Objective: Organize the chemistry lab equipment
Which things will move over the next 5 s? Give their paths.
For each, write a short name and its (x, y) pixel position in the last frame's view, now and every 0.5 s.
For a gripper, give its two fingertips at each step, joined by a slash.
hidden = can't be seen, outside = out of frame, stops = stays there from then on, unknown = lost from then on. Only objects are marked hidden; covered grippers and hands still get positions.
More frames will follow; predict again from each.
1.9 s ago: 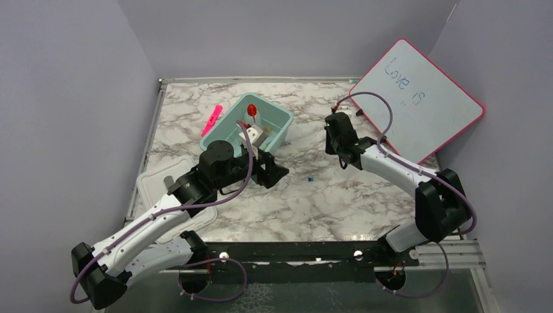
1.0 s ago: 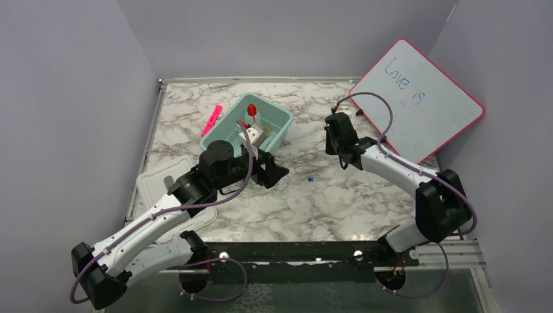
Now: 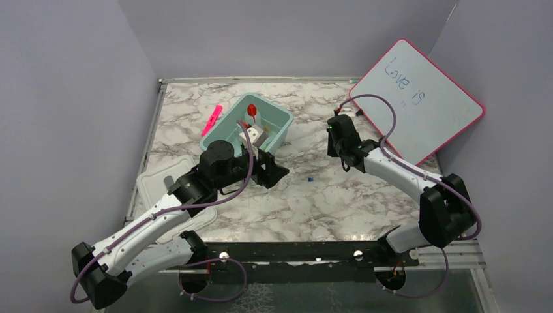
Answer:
blue-capped test tube: (301, 181) (301, 181) (301, 181) hidden hidden hidden hidden hidden (312, 179) stops
robot's left gripper: (276, 158)/(289, 170) (275, 159)/(288, 170) (271, 169)/(285, 179) (271, 169)/(285, 180) (268, 171)/(282, 181) (269, 171)/(283, 180) (286, 173)/(300, 177) (309, 186)/(317, 188) (314, 189)/(316, 191) stops
robot's right gripper: (331, 147)/(334, 147) (328, 151)/(338, 150) (317, 186)/(332, 182) (311, 181)/(325, 174) (308, 173)/(314, 170) (312, 172)/(314, 171) (313, 158)/(315, 158) (313, 166)/(314, 167) (314, 163)/(320, 167) (322, 163)/(332, 163) (318, 174)/(322, 172)

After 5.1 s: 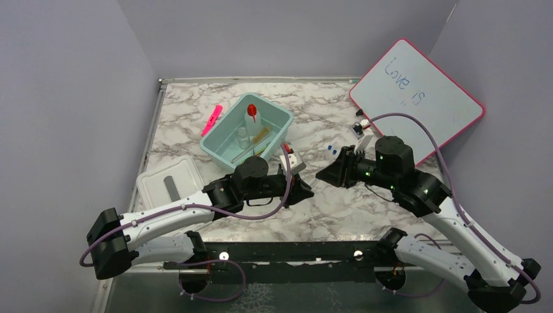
robot's left gripper: (313, 190)/(314, 193) (298, 173)/(311, 189) (274, 155)/(294, 169) (267, 159)/(288, 172) (267, 160)/(287, 174) (268, 161)/(288, 174) (268, 161)/(288, 174) (269, 162)/(289, 175) (269, 162)/(289, 176) (253, 164)/(273, 172) (197, 146)/(213, 144)
robot's right gripper: (317, 175)/(320, 174) (322, 165)/(323, 165) (340, 154)/(343, 154) (337, 149)/(340, 150) (340, 148)/(342, 148) (341, 151)/(343, 151) (339, 151)/(341, 152) (337, 155)/(340, 156) (336, 152)/(346, 154) (325, 155)/(335, 155) (316, 173)/(323, 173)

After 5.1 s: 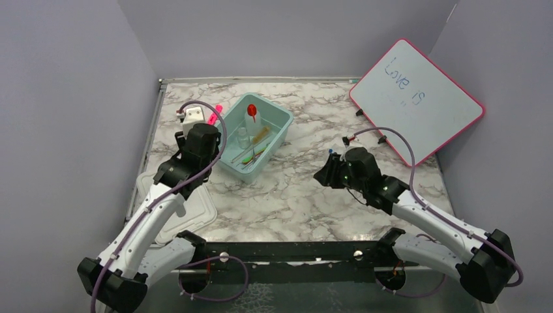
white plastic bin lid: (175, 198) (175, 198) (175, 198) (176, 198) (175, 194) (163, 169) (164, 143) (203, 119) (239, 120) (245, 131) (246, 130)
robot's left gripper: (193, 149)/(209, 145) (193, 176)/(206, 168) (199, 183)/(210, 176) (198, 188)/(206, 182) (201, 182)/(202, 181) (190, 169)/(192, 168) (186, 130)/(188, 129) (229, 118)/(231, 118) (258, 129)/(260, 130) (266, 139)/(268, 140) (269, 142)/(271, 143)
robot's right gripper: (315, 175)/(323, 176) (312, 181)/(319, 181) (307, 181)/(314, 181) (305, 181)/(311, 181) (303, 183)/(309, 183) (286, 189)/(293, 188) (283, 176)/(290, 175) (289, 172)/(297, 172) (297, 172)/(305, 173) (299, 175)/(308, 176) (300, 176)/(308, 177)

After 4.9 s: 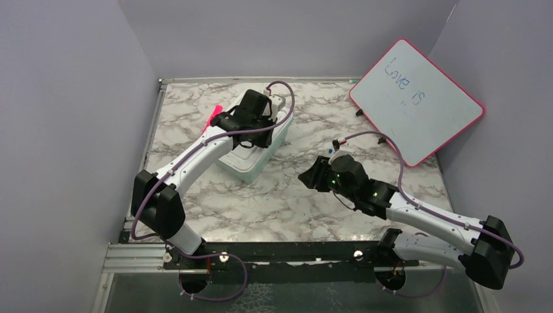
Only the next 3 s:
robot's left gripper: (268, 141)/(270, 142) (268, 141)/(274, 145) (260, 130)/(274, 135) (256, 130)/(271, 132) (212, 132)/(240, 134) (175, 156)/(206, 155) unknown
robot's right gripper: (300, 176)/(308, 177) (300, 176)/(308, 177) (301, 175)/(309, 176) (304, 176)/(313, 177) (336, 168)/(351, 171) (377, 159)/(403, 168) unknown

